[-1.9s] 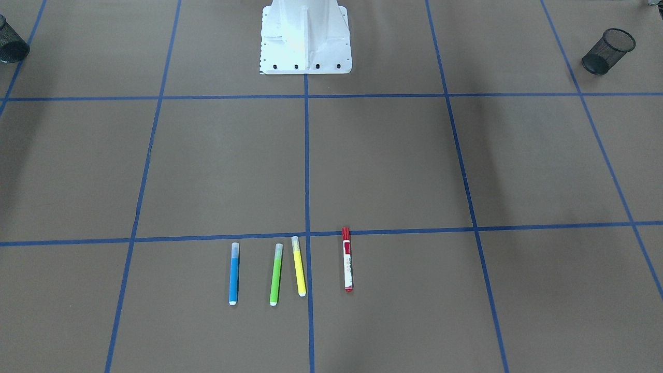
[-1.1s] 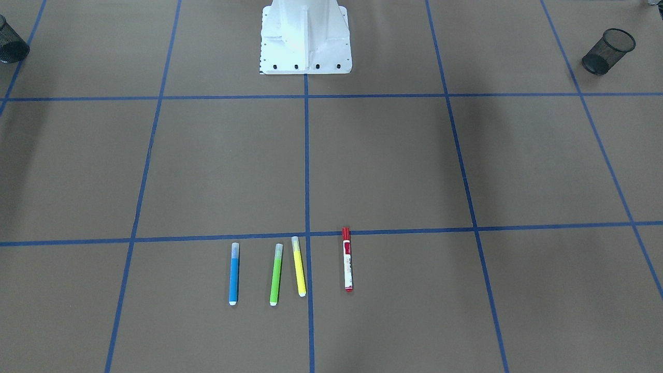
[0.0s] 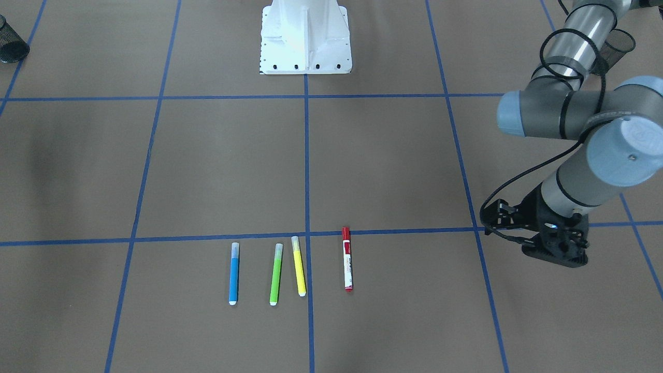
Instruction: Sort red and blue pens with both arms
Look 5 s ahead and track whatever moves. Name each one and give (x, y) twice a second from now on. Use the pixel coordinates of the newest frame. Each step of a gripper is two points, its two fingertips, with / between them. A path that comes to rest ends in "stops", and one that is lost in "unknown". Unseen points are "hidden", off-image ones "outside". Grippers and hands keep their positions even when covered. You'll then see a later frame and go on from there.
red and white marker pen: (347, 260) (347, 260) (347, 260) (347, 260) (347, 260) (347, 260) (351, 262) (358, 265) (408, 261) (481, 253) (541, 250)
robot's left gripper: (529, 243)/(486, 231) (447, 250)/(406, 243) (391, 246)/(351, 242) (370, 242)/(335, 238) (364, 240)/(333, 237) (356, 238)/(332, 237) (348, 236)/(337, 236) (348, 237)/(340, 237) (397, 235)/(389, 236) (466, 220)/(458, 223) (543, 222)/(535, 225)
robot's right gripper: outside (2, 208)/outside (5, 210)/outside (30, 211)/outside (67, 214)/(19, 222) (76, 216)/(28, 224) (77, 216)/(29, 224) (80, 219)/(31, 226) (127, 238)/(79, 243) (187, 253)/(142, 258) (217, 268)/(175, 272)

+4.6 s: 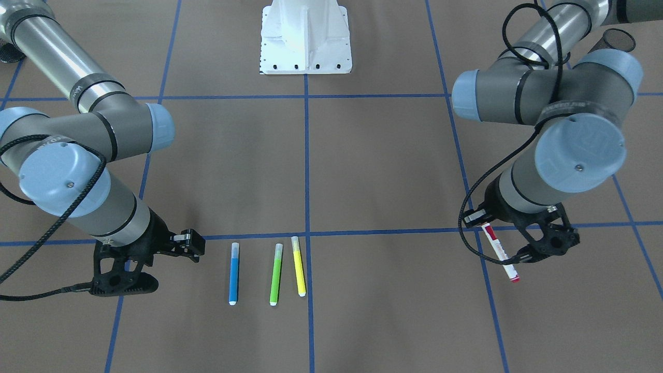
red and white marker pen: (499, 251) (555, 250) (611, 250) (624, 243) (631, 234) (639, 224) (640, 221) (640, 219) hidden hidden hidden
blue marker pen: (234, 274) (234, 274) (234, 274) (234, 274) (234, 274) (234, 274) (233, 275) (225, 278) (192, 287) (158, 296) (74, 306)
robot's left gripper: (482, 218)/(474, 221) (561, 222)/(552, 226) (596, 218)/(587, 221) (602, 206)/(593, 210) (602, 205)/(593, 208) (615, 191)/(606, 195) (616, 185)/(607, 188) (617, 184)/(608, 188) (639, 154)/(630, 158) (659, 104)/(651, 107) outside/(662, 61)
robot's right gripper: (197, 257)/(152, 262) (223, 270)/(182, 274) (248, 268)/(210, 271) (251, 262)/(215, 265) (248, 260)/(219, 262) (248, 259)/(221, 261) (239, 262)/(228, 262) (237, 264)/(229, 265) (223, 266)/(215, 267) (179, 276)/(170, 276) (92, 284)/(81, 285)

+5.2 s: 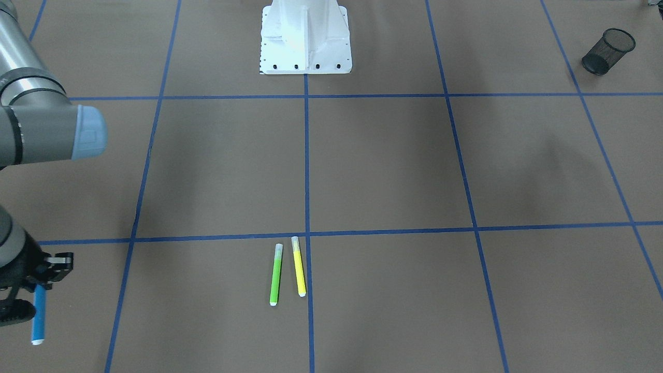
red and white marker pen: hidden hidden (654, 18) (642, 19) (631, 20) (620, 30) (611, 43) stops
robot's left gripper: outside outside (640, 8)/(637, 13) (624, 9)/(623, 14) (616, 6)/(616, 10) (612, 8)/(611, 13) (613, 7)/(612, 17) (634, 14)/(631, 37) outside outside outside
robot's right gripper: (53, 285)/(42, 287) outside outside outside outside outside outside outside outside outside outside

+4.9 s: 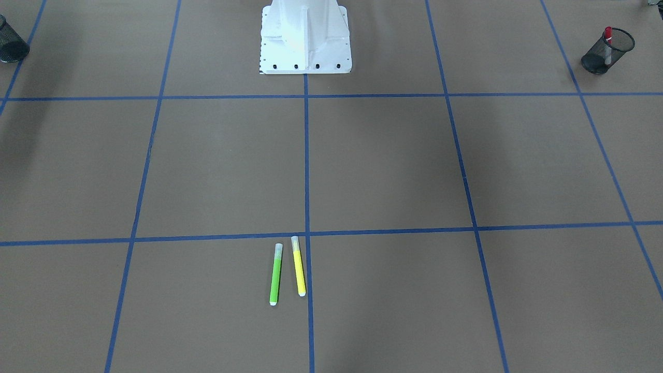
robot's left gripper: outside outside outside outside outside outside outside/(649, 138) outside/(652, 165) outside/(659, 165) outside/(660, 154) outside

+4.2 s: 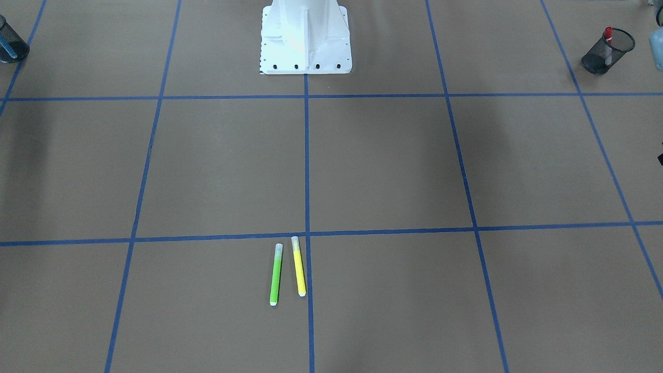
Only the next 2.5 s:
robot's left gripper: outside/(660, 162) outside/(661, 148) outside outside stops

